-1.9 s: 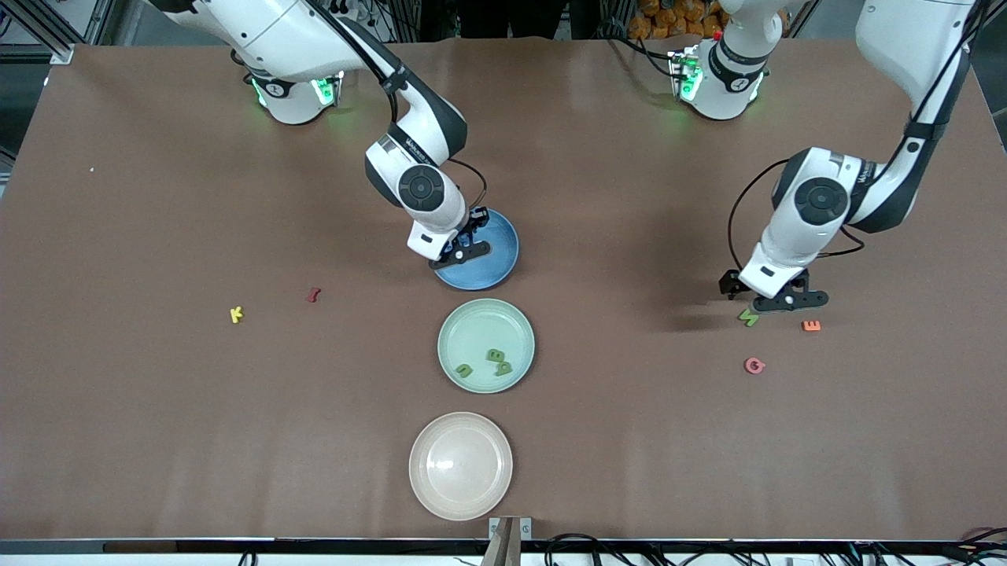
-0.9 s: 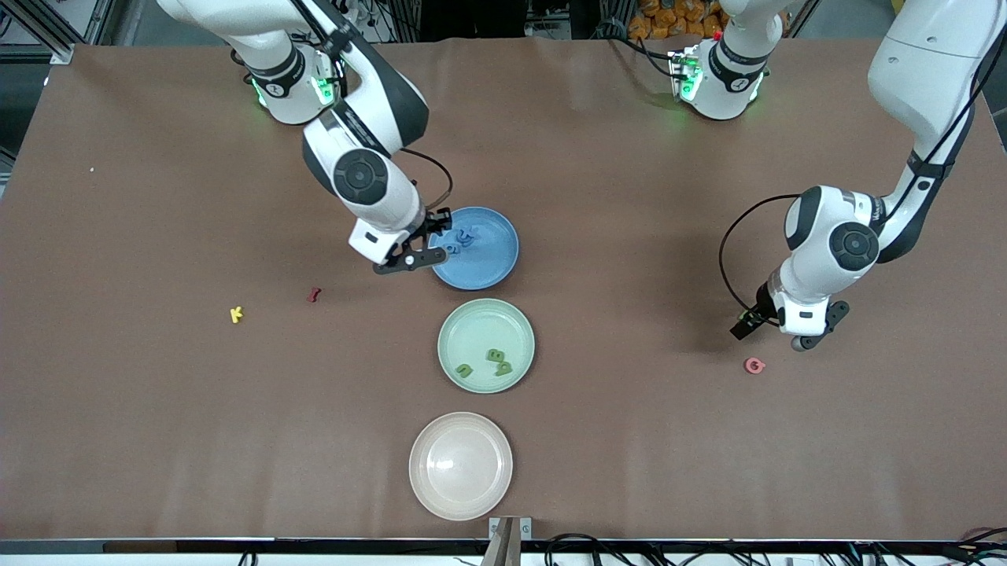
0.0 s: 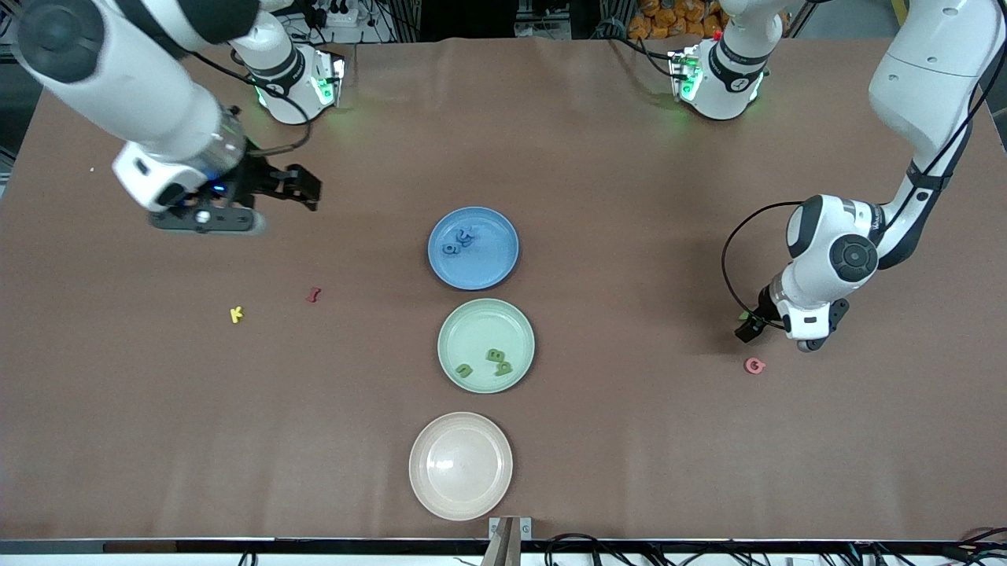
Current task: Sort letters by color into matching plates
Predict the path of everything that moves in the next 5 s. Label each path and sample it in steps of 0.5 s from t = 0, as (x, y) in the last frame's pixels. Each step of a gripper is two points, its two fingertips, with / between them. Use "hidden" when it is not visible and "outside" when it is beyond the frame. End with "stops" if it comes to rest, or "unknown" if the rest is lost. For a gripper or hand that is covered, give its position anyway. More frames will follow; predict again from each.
green letter N: (747, 318) (747, 318) hidden hidden hidden hidden hidden hidden hidden (514, 344) (514, 344)
robot's left gripper: (740, 334)/(762, 305) (738, 334)/(760, 305) (737, 333)/(755, 310) (744, 330)/(753, 319) (733, 349)/(741, 338) (679, 360)/(687, 348) (604, 368)/(611, 355) (565, 364)/(572, 352) (511, 336)/(520, 326) (499, 333)/(516, 315) (528, 349)/(555, 323)
robot's right gripper: (256, 203)/(313, 204) (128, 210)/(189, 209) (48, 224)/(110, 229) (28, 218)/(92, 222) (44, 208)/(108, 209) (51, 207)/(115, 208) (44, 207)/(107, 209) (40, 207)/(104, 209) stops

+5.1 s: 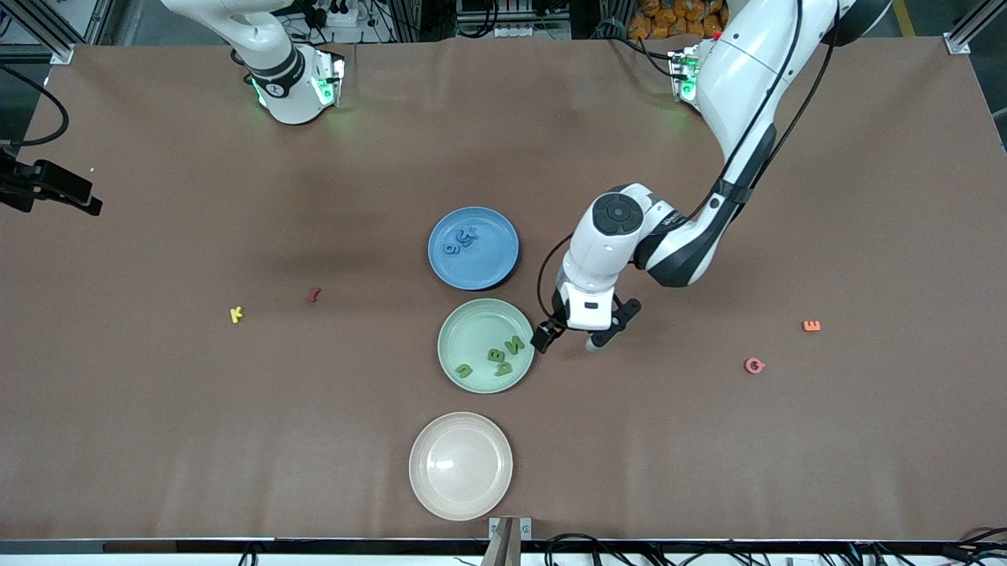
robot's left gripper: (541, 350)/(569, 324) (622, 347)/(656, 326) (678, 320)/(717, 306) (679, 286)/(717, 274) (685, 266)/(725, 256) (707, 268)/(750, 257) (765, 247)/(818, 240) (807, 258)/(866, 249) (847, 273)/(906, 265) (881, 252)/(945, 245) (870, 224)/(939, 220)

